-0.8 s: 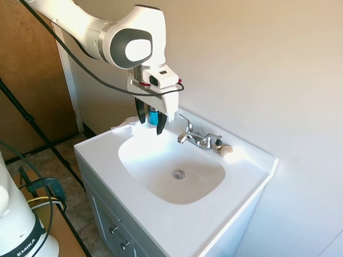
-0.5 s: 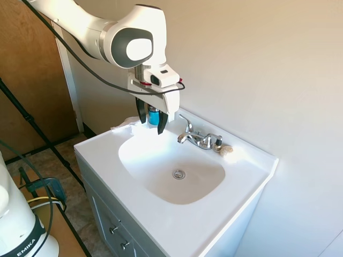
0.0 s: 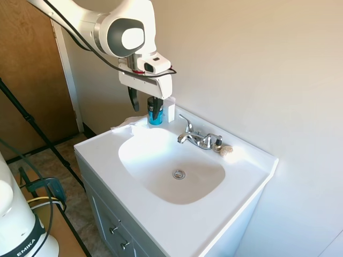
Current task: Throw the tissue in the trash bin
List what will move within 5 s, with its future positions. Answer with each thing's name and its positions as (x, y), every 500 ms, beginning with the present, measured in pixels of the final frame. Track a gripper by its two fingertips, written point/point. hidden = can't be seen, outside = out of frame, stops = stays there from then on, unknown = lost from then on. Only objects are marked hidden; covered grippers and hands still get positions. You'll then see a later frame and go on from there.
white tissue: (132, 126) (132, 126) (132, 126) (132, 126) (132, 127) (132, 127) (133, 125) (125, 106) (119, 112) (114, 123) (111, 130)
robot gripper: (137, 111)/(154, 120) (131, 104)/(147, 112) (127, 113)/(143, 121) (124, 123)/(139, 129) (124, 126)/(136, 133) (127, 128)/(135, 133) (131, 122)/(134, 125) (120, 102)/(122, 104) (116, 103)/(118, 105) (114, 111)/(117, 112) (113, 116)/(116, 117)

